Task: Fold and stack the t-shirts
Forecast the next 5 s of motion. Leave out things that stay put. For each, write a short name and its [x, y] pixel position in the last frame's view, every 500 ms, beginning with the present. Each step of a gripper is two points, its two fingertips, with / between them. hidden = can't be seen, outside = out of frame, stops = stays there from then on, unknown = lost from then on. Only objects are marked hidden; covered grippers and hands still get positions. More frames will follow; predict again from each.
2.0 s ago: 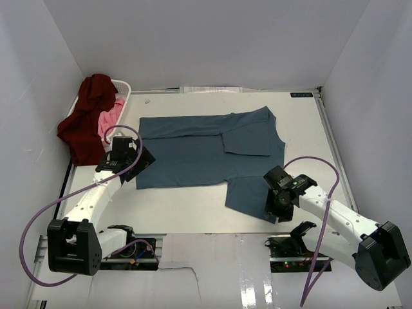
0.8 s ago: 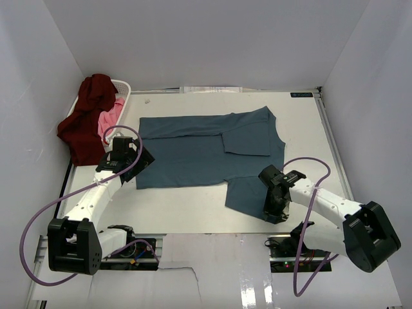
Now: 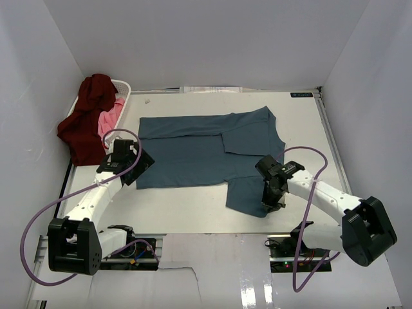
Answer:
robot's left gripper: [137, 176]/[152, 162] [132, 194]/[143, 179] [139, 189]/[143, 184] [142, 187]/[142, 187] [142, 186]/[142, 186] [140, 171]/[140, 171] [140, 169]/[140, 169] [140, 169]/[140, 169] [135, 169]/[135, 169] [136, 166]/[136, 166] [136, 164]/[136, 164]
robot's right gripper: [267, 211]/[268, 211] [265, 210]/[267, 210] [264, 210]/[266, 210] [264, 209]/[266, 209] [262, 195]/[263, 195] [265, 186]/[266, 186] [272, 181]/[273, 182] [275, 186]/[276, 186] [278, 192]/[280, 192] [277, 178]/[278, 178] [273, 166]/[279, 167]

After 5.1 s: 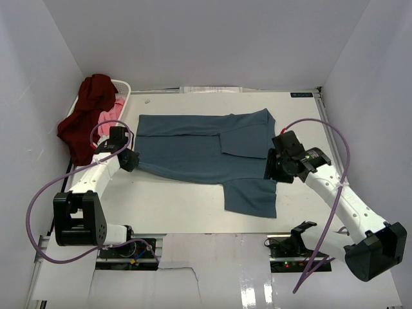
blue-grey t-shirt: [218, 155] [218, 155] [218, 155] [218, 155] [218, 155] [217, 154] [216, 151] [215, 148] [212, 145] [211, 143] [208, 140]
robot's left gripper: [136, 164]/[136, 164] [137, 165]/[137, 165] [138, 165]/[138, 165] [138, 165]/[138, 165] [137, 165]/[137, 165] [137, 165]/[137, 165] [136, 160]/[136, 160] [135, 155]/[135, 155] [135, 160]/[135, 160] [134, 156]/[134, 156] [133, 148]/[133, 148]
robot's right gripper: [266, 177]/[277, 180] [265, 200]/[275, 202] [269, 210]/[279, 211] [271, 215]/[278, 216] [270, 215]/[274, 215] [271, 207]/[271, 207] [271, 186]/[271, 186] [272, 170]/[272, 170] [282, 159]/[282, 159] [281, 149]/[281, 149] [279, 140]/[279, 140]

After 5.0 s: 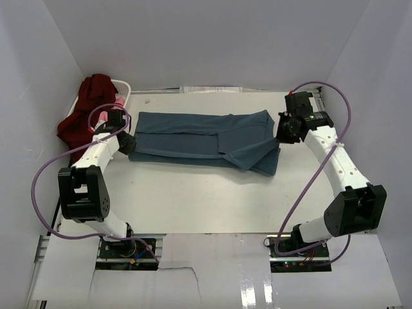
robot's left gripper: [133, 149]/[133, 149] [132, 137]/[132, 137] [133, 133]/[133, 133] [134, 134]/[134, 134] [129, 138]/[137, 122] [135, 121]/[148, 107] [180, 139]/[195, 132] [197, 146]/[212, 140] [202, 145]/[217, 139] [203, 158]/[218, 152] [204, 157]/[219, 152]
robot's right gripper: [279, 141]/[279, 141] [277, 134]/[277, 134] [274, 122]/[274, 122] [270, 124]/[270, 124] [260, 110]/[279, 114] [251, 125]/[265, 127] [236, 148]/[246, 147] [237, 150]/[244, 149] [237, 147]/[244, 146] [238, 142]/[240, 142] [233, 128]/[233, 128]

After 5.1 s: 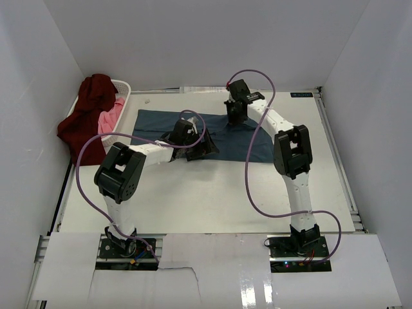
robot's right gripper: [231, 125]/[232, 125] [222, 127]/[237, 125] [221, 111]/[236, 108] [223, 113]/[233, 113] [224, 119]/[232, 120] [226, 122]/[231, 123] [226, 122]/[231, 123] [227, 122]/[227, 122] [224, 124]/[224, 124] [216, 122]/[226, 122] [220, 115]/[232, 114]

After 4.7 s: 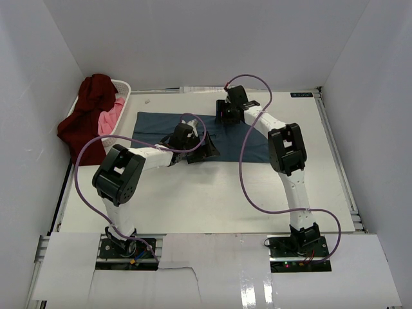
blue-grey t-shirt: [205, 138] [206, 139] [207, 140] [207, 140] [208, 138] [209, 140] [208, 154] [207, 159] stops
robot's left gripper: [204, 160]/[219, 155] [207, 162]/[223, 158] [161, 114]/[177, 106] [157, 133]/[172, 126] [155, 130]/[171, 124] [156, 145]/[172, 138] [177, 191]/[194, 184] [188, 212]/[205, 203] [206, 217]/[222, 210] [200, 185]/[219, 178] [173, 212]/[192, 206]
robot's right gripper: [216, 122]/[227, 122] [223, 108]/[236, 107] [246, 137]/[246, 137] [252, 151]/[252, 151] [254, 158]/[254, 158] [259, 143]/[259, 143] [247, 124]/[248, 124] [233, 115]/[233, 115] [229, 113]/[231, 114] [234, 106]/[241, 109] [242, 192]/[250, 194]

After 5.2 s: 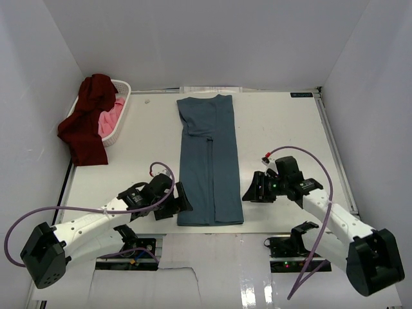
robot's left gripper: [173, 215]/[191, 209] [175, 222]/[192, 214] [177, 221]/[193, 213] [178, 222]/[192, 215] [180, 225]/[190, 221] [180, 226]/[187, 222] [179, 225]/[186, 222] [177, 224]/[181, 221] [180, 222]/[180, 222] [178, 220]/[178, 220] [180, 208]/[180, 208]
robot's right gripper: [243, 198]/[250, 200] [242, 218]/[248, 220] [239, 219]/[243, 220] [241, 220]/[241, 220] [238, 221]/[238, 221] [241, 220]/[241, 220] [241, 220]/[242, 220] [242, 221]/[242, 221] [242, 221]/[242, 221] [242, 216]/[242, 216] [237, 202]/[237, 202]

